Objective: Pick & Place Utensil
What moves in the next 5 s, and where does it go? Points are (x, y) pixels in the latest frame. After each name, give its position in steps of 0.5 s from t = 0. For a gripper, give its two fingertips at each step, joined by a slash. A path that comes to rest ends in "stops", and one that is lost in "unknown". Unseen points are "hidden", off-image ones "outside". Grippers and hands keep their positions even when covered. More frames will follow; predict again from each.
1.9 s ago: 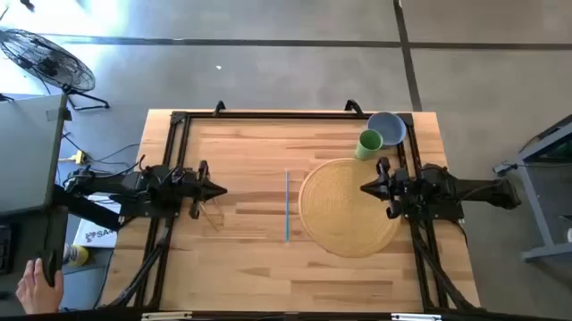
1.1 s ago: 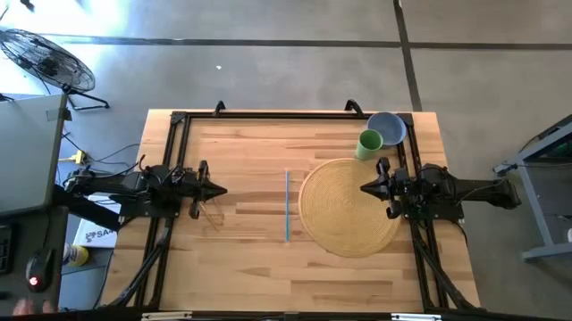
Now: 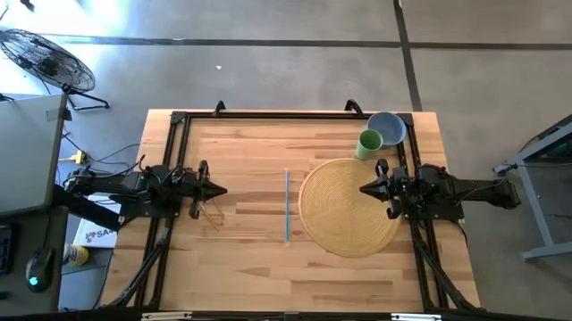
robot's right gripper: (360, 189)/(360, 189) (366, 177)/(366, 176) (371, 167)/(371, 166) (375, 145)/(376, 145) (365, 148)/(365, 148) (368, 155)/(372, 150) (368, 161)/(384, 151) (368, 163)/(387, 157) (361, 159)/(379, 152) (360, 153)/(378, 143) (360, 148)/(378, 137)

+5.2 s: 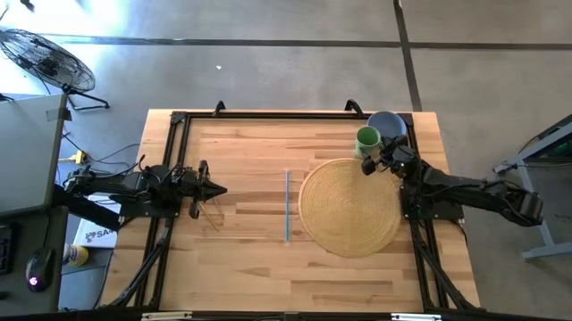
green cup: (367, 143) (365, 142) (364, 142) (360, 145) (355, 157) stops
robot's right gripper: (359, 147)/(376, 135) (358, 146)/(373, 134) (358, 146)/(372, 134) (354, 150)/(366, 136) (353, 163)/(361, 148) (353, 165)/(361, 150) (353, 165)/(362, 149) (352, 171)/(360, 154) (350, 169)/(360, 152) (345, 165)/(355, 148) (342, 166)/(350, 149)

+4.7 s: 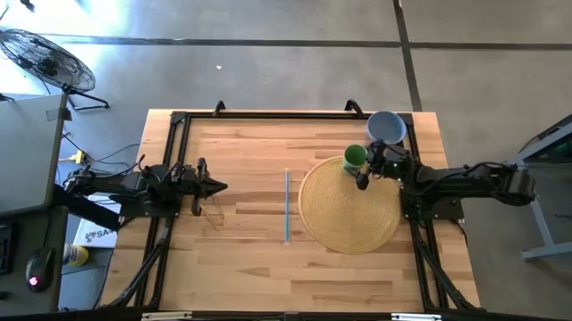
green cup: (355, 160) (359, 160) (363, 160) (373, 158) (376, 158) stops
robot's right gripper: (342, 166)/(351, 148) (343, 164)/(351, 149) (351, 165)/(360, 151) (361, 162)/(373, 150) (365, 161)/(378, 151) (364, 163)/(379, 152) (362, 166)/(378, 154) (364, 166)/(381, 156) (366, 168)/(383, 162) (370, 176)/(388, 172) (368, 185)/(384, 180)

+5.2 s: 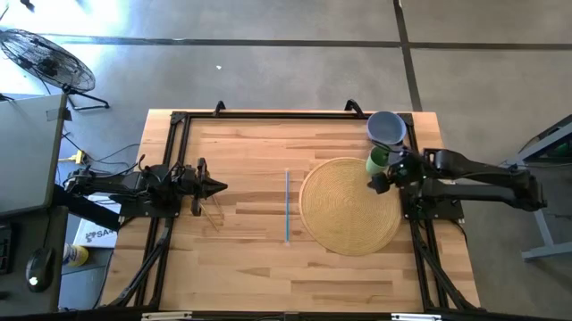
robot's right gripper: (367, 185)/(382, 179) (367, 171)/(379, 165) (355, 147)/(372, 138) (348, 129)/(366, 121) (353, 128)/(372, 123) (355, 130)/(371, 126) (359, 128)/(368, 126) (362, 129)/(366, 128) (364, 127)/(364, 127) (364, 127)/(364, 127) (361, 124)/(362, 124)

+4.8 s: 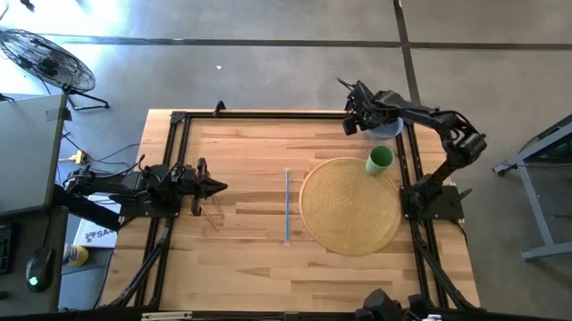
blue bowl: (382, 123) (376, 119) (366, 118) (353, 145) (347, 178) (346, 198) (351, 200) stops
robot's right gripper: (363, 124)/(364, 124) (356, 123)/(356, 122) (344, 124)/(345, 124) (334, 154)/(334, 154) (334, 196)/(334, 195) (332, 216)/(332, 216) (343, 216)/(343, 216) stops

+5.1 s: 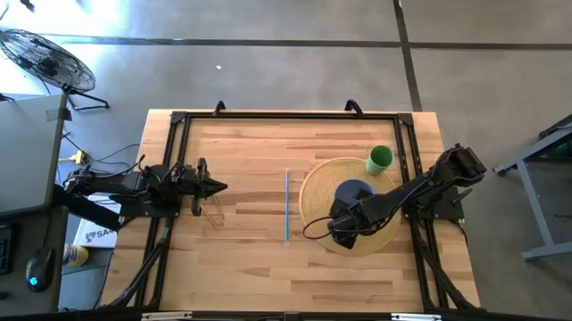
blue straw: (287, 206) (287, 206) (287, 206) (287, 206) (287, 206) (287, 206) (293, 203) (300, 201) (306, 196) (330, 179) (375, 141)
robot's right gripper: (345, 218)/(346, 217) (347, 217)/(348, 216) (346, 218)/(349, 211) (328, 215)/(333, 205) (293, 206)/(298, 197) (281, 187)/(288, 181) (284, 184)/(288, 180) (286, 182)/(287, 182) (285, 180)/(285, 180) (316, 164)/(316, 164) (377, 121)/(377, 121)

